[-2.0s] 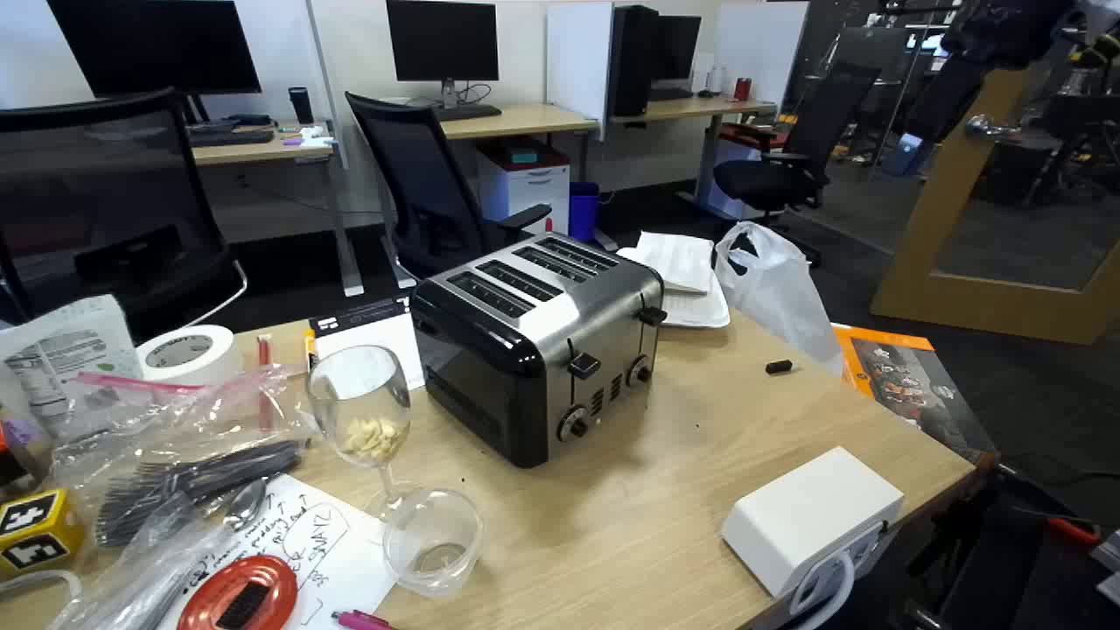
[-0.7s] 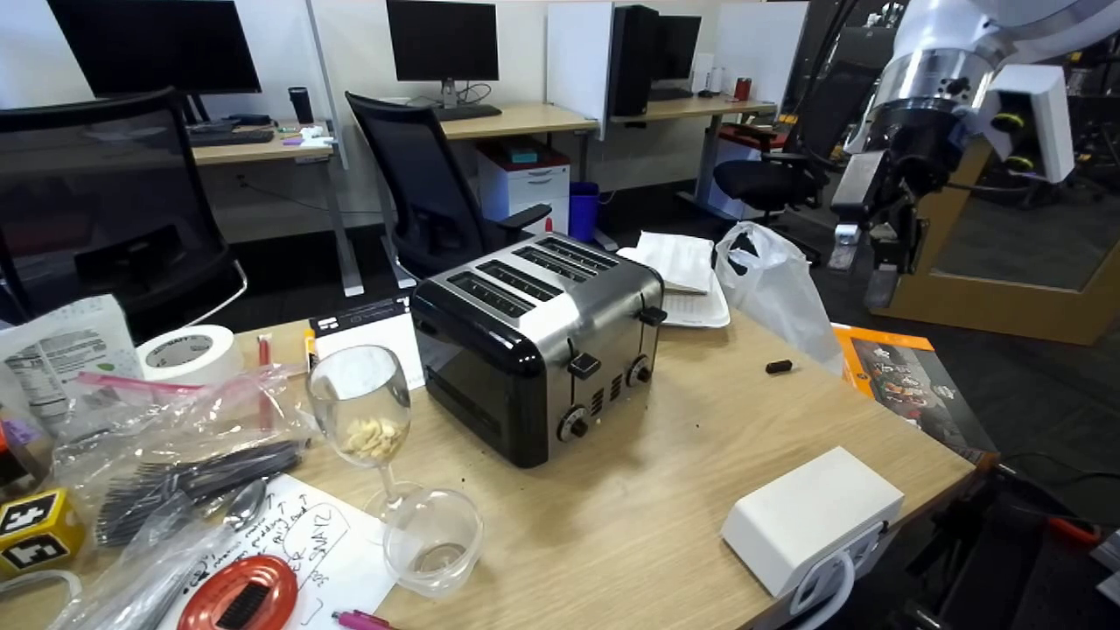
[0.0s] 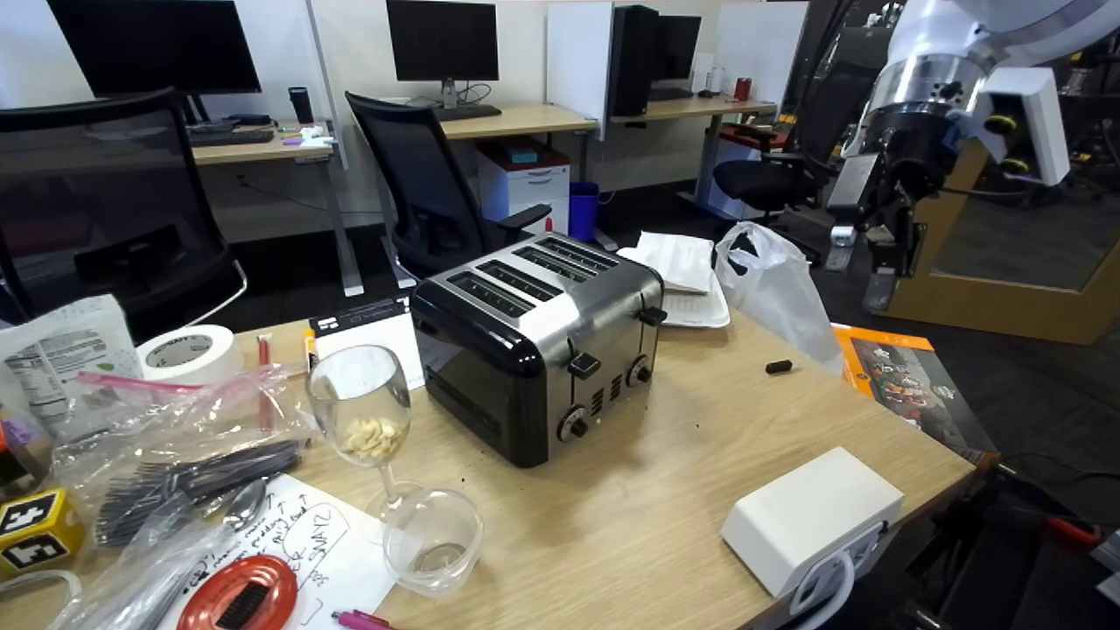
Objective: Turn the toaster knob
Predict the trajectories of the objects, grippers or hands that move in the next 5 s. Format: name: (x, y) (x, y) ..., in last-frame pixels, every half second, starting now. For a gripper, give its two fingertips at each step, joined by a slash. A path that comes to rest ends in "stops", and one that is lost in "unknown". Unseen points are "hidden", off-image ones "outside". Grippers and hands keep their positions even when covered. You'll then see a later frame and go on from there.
gripper: (870, 307)/(838, 274) (848, 341)/(791, 298) (851, 369)/(773, 319) (855, 369)/(775, 318) (835, 387)/(750, 329) (798, 379)/(725, 322) (798, 376)/(725, 319) (754, 392)/(700, 345) (725, 389)/(691, 351) (725, 389)/(691, 352) (708, 391)/(685, 356)

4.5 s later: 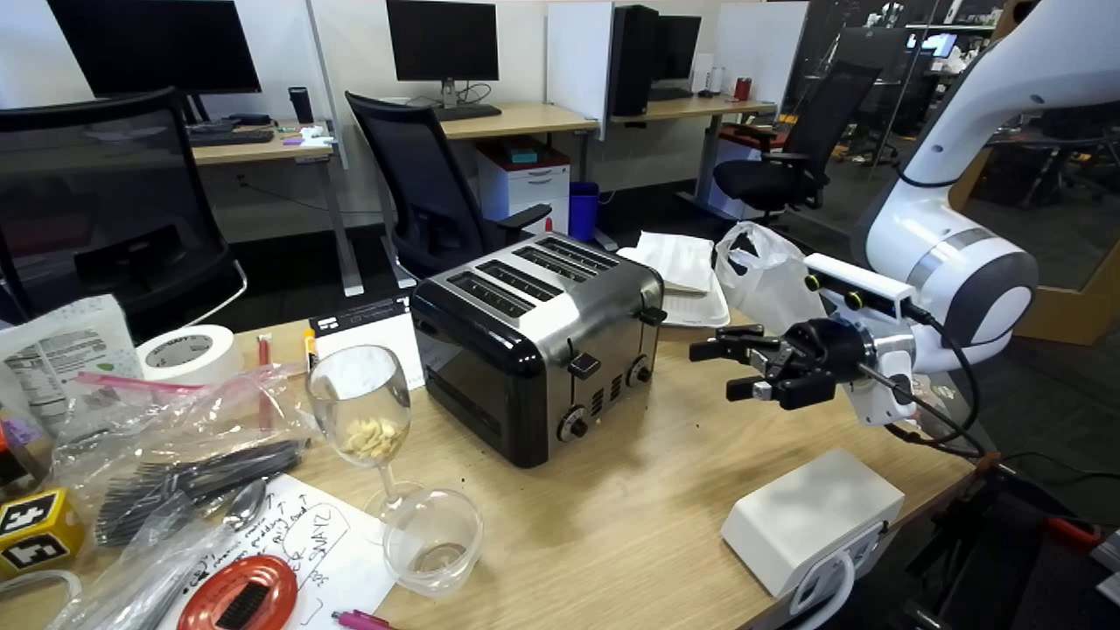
gripper: (725, 389)/(691, 352) (709, 389)/(685, 354) (705, 415)/(688, 379) (705, 410)/(690, 376) (698, 402)/(689, 369) (679, 400)/(687, 371) (671, 392)/(683, 365) (672, 392)/(683, 364) (690, 356)/(707, 337) (684, 359)/(701, 340) (672, 363)/(688, 343)

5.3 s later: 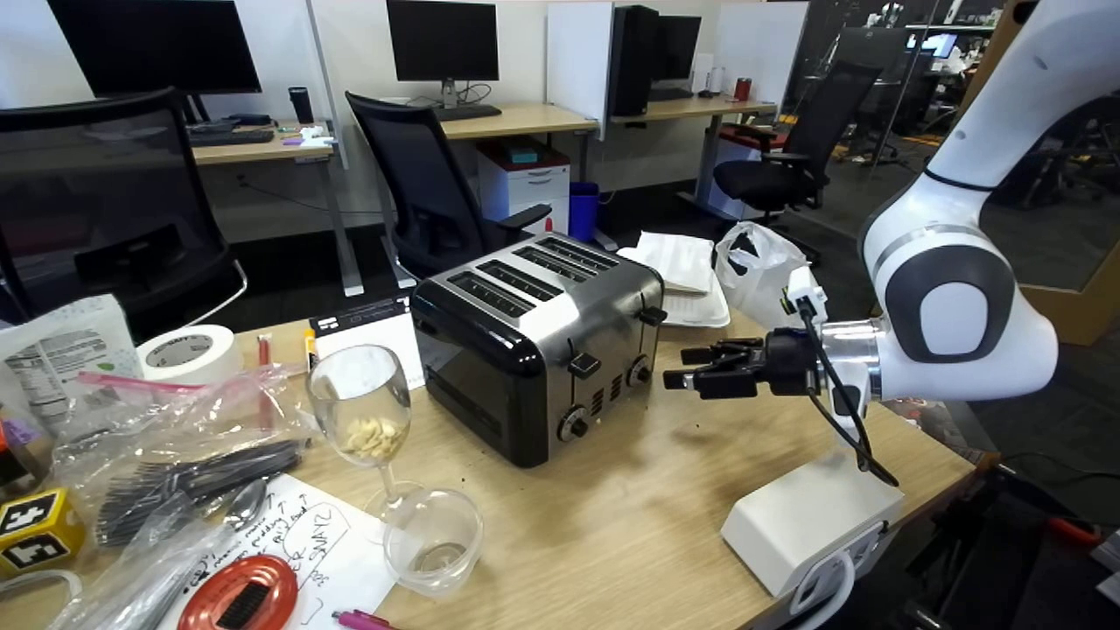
gripper: (665, 378)/(680, 356) (660, 383)/(677, 361) (661, 382)/(680, 360) (643, 382)/(662, 362) (639, 381)/(659, 361) (639, 381)/(659, 361) (656, 368)/(677, 350) (649, 377)/(668, 356) (642, 386)/(661, 362) (640, 377)/(659, 352) (643, 374)/(664, 350)

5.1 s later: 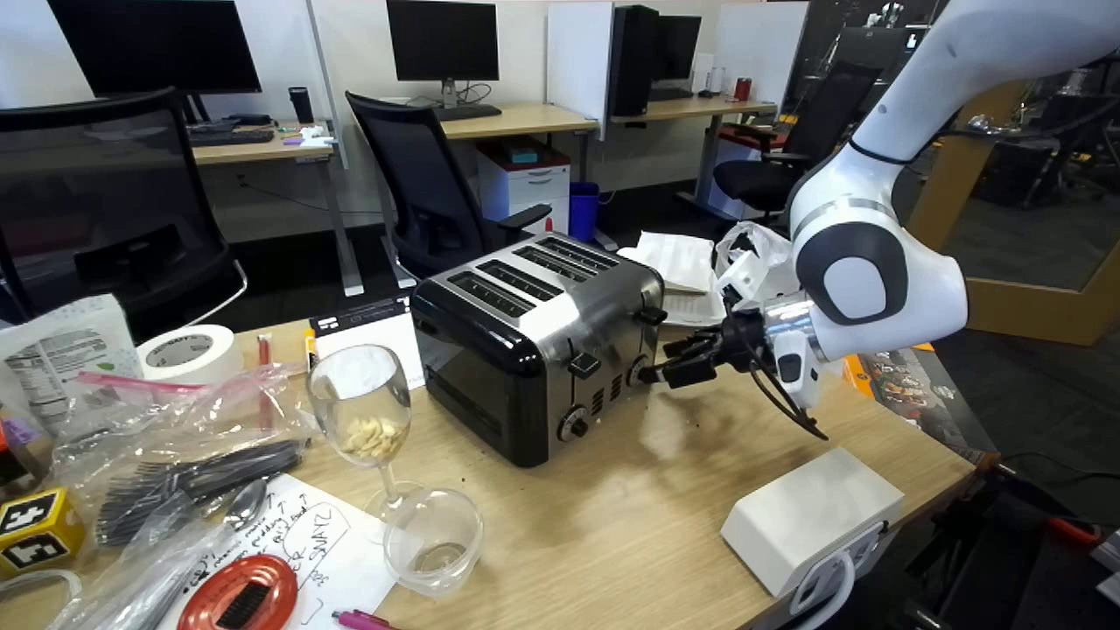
gripper: (643, 375)/(664, 351) (638, 379)/(655, 357) (642, 376)/(650, 365) (643, 375)/(650, 366) (648, 366)/(648, 366) (640, 373)/(648, 361) (635, 382)/(652, 354) (636, 384)/(652, 358) (643, 376)/(650, 363) (647, 375)/(650, 370) (623, 400)/(623, 400)

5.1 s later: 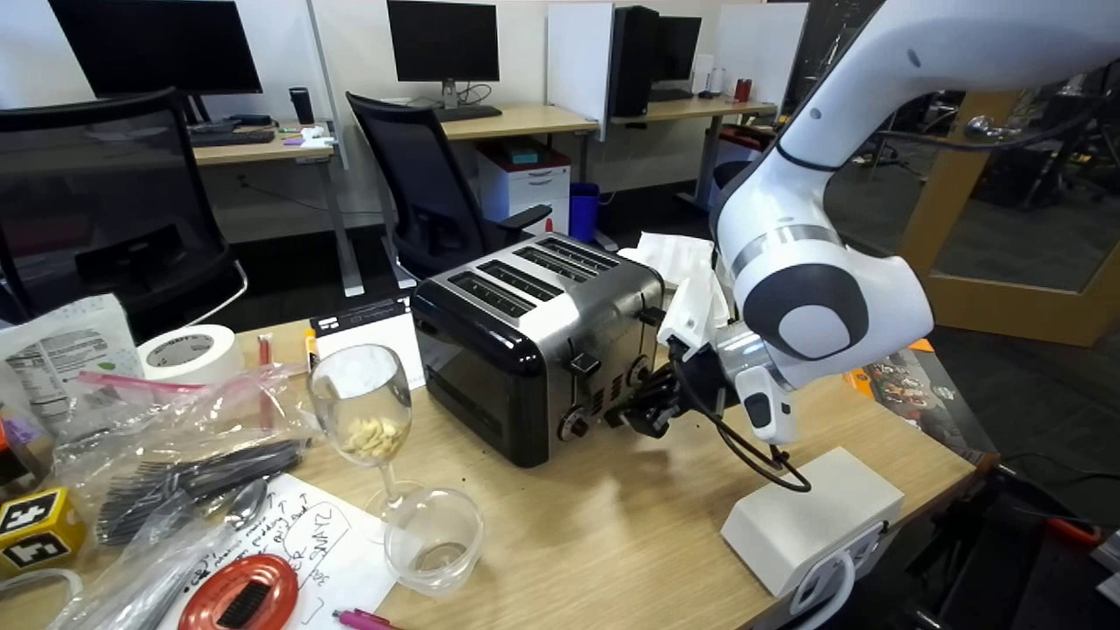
gripper: (610, 417)/(610, 417) (618, 406)/(618, 405) (646, 404)/(647, 404) (655, 399)/(655, 399) (654, 393)/(655, 392) (652, 399)/(662, 386) (649, 382)/(672, 356) (643, 375)/(669, 348) (640, 384)/(667, 356) (637, 384)/(660, 360) (644, 377)/(652, 369)

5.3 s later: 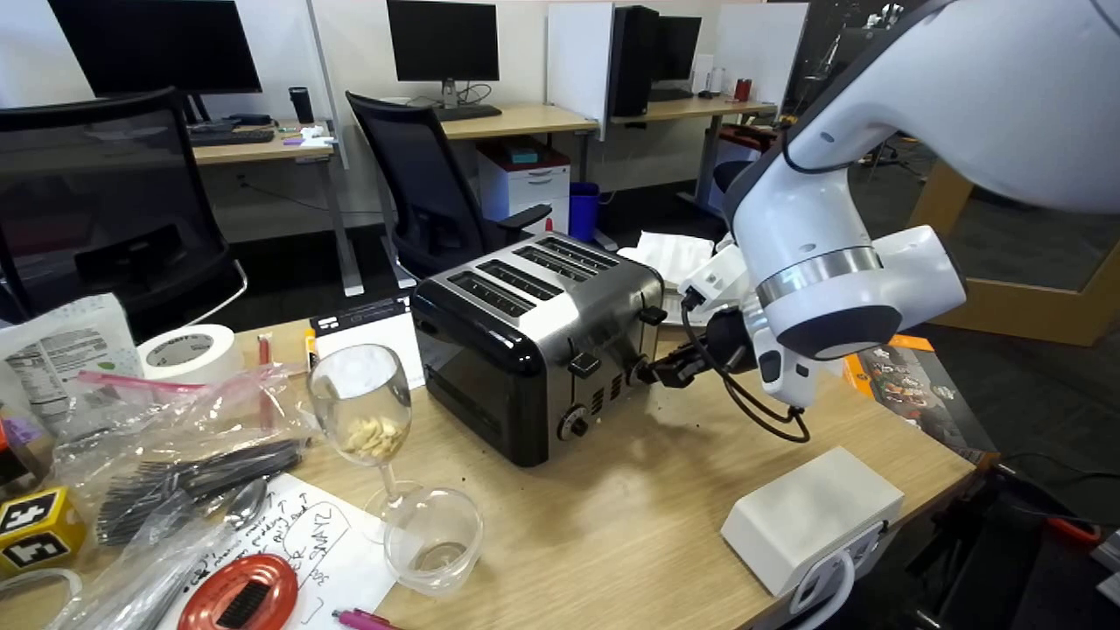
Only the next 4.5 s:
gripper: (647, 375)/(652, 369) (642, 374)/(642, 374) (642, 380)/(642, 379) (630, 398)/(645, 379) (625, 409)/(649, 377) (626, 409)/(649, 377) (627, 410)/(652, 375) (642, 404)/(670, 369) (638, 383)/(668, 351) (641, 389)/(670, 358)

